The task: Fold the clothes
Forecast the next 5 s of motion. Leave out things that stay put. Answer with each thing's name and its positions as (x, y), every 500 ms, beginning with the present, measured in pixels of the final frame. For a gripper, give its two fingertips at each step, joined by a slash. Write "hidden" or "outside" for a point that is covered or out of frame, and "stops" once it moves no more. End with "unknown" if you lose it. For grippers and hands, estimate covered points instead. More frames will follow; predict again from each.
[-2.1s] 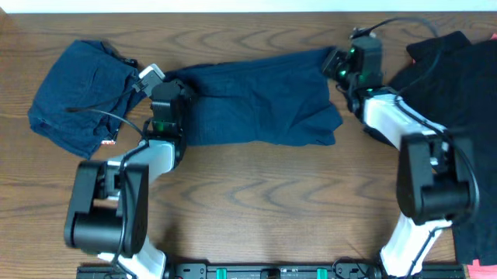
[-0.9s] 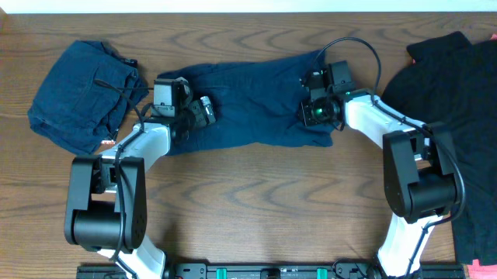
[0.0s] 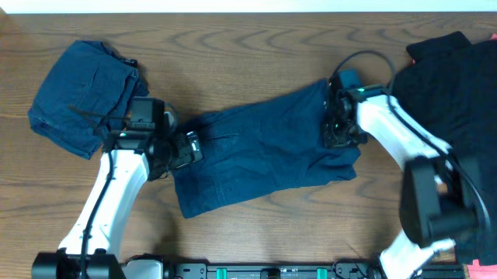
navy blue shorts: (267, 149) (267, 149) (273, 148) (255, 151) (237, 167) (242, 161) (256, 158) (267, 158) (268, 158) (272, 157) (276, 156)
robot's left gripper: (168, 165)/(201, 152) (169, 189)/(200, 173) (194, 176)/(195, 176) (188, 145)/(189, 145) (190, 139)/(192, 138) (191, 137)/(192, 136) (227, 128)/(228, 127) (280, 146)/(281, 146) (287, 144)/(289, 144) (290, 138)/(314, 136) (241, 121)/(266, 117)
robot's right gripper: (329, 143)/(338, 143) (324, 130)/(336, 129) (315, 135)/(315, 135) (259, 164)/(259, 164) (213, 184)/(215, 183) (290, 146)/(290, 146) (299, 156)/(299, 156) (298, 156)/(298, 156) (301, 161)/(305, 160) (327, 124)/(335, 123) (308, 140)/(311, 139)

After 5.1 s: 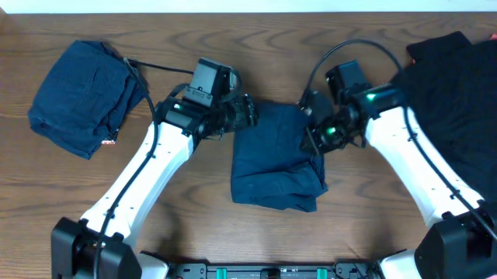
navy blue shorts: (277, 156) (279, 155) (284, 153) (283, 153) (283, 153) (291, 160) (243, 116) (101, 61) (73, 32) (86, 52) (89, 81)
robot's left gripper: (234, 117)/(258, 112) (229, 144)/(251, 141) (231, 181)/(253, 174) (225, 127)/(261, 126) (226, 126)/(257, 130) (267, 145)/(272, 145) (221, 109)/(222, 109) (56, 48)/(57, 47) (44, 10)/(45, 9) (63, 29)/(64, 28) (56, 91)/(57, 89)
robot's right gripper: (300, 149)/(303, 148) (293, 199)/(296, 198) (320, 158)/(328, 157) (323, 139)/(337, 138) (323, 141)/(340, 140) (323, 142)/(340, 141) (346, 123)/(371, 123) (357, 123)/(384, 124) stops

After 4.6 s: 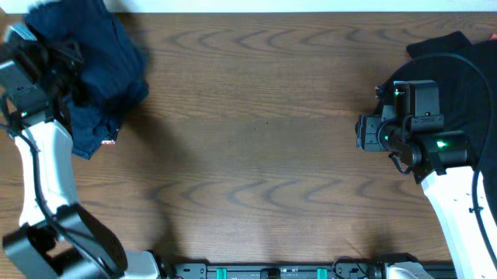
navy blue shorts: (89, 58) (89, 86) (92, 96) (95, 98) (92, 99) (88, 100) stops
robot's left gripper: (74, 47)/(74, 46) (52, 100)/(59, 87) (15, 110)/(31, 74) (28, 104)/(40, 81) (40, 133)/(55, 102) (19, 72)/(45, 44) (159, 120)/(194, 112) (142, 151)/(184, 151) (119, 174)/(169, 178) stops
robot's right gripper: (357, 127)/(384, 127) (357, 127)/(384, 128) (357, 128)/(385, 128) (357, 130)/(385, 130) (357, 132)/(385, 132) (347, 120)/(389, 119) (352, 108)/(395, 106) (362, 130)/(410, 127) (365, 185)/(411, 184) (365, 198)/(410, 197) (372, 181)/(419, 181)

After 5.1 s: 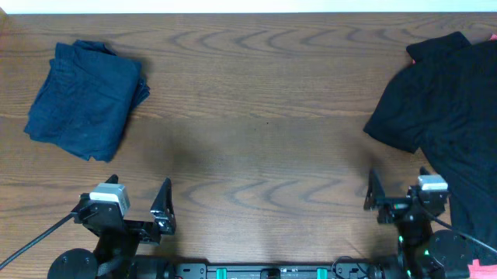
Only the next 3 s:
robot's left gripper: (119, 174)/(169, 179) (119, 174)/(169, 179) (119, 174)/(169, 179) (123, 183)/(171, 186) (138, 165)/(179, 165) (136, 158)/(177, 156) (136, 158)/(177, 156)
robot's right gripper: (372, 168)/(419, 166) (358, 156)/(402, 153) stops

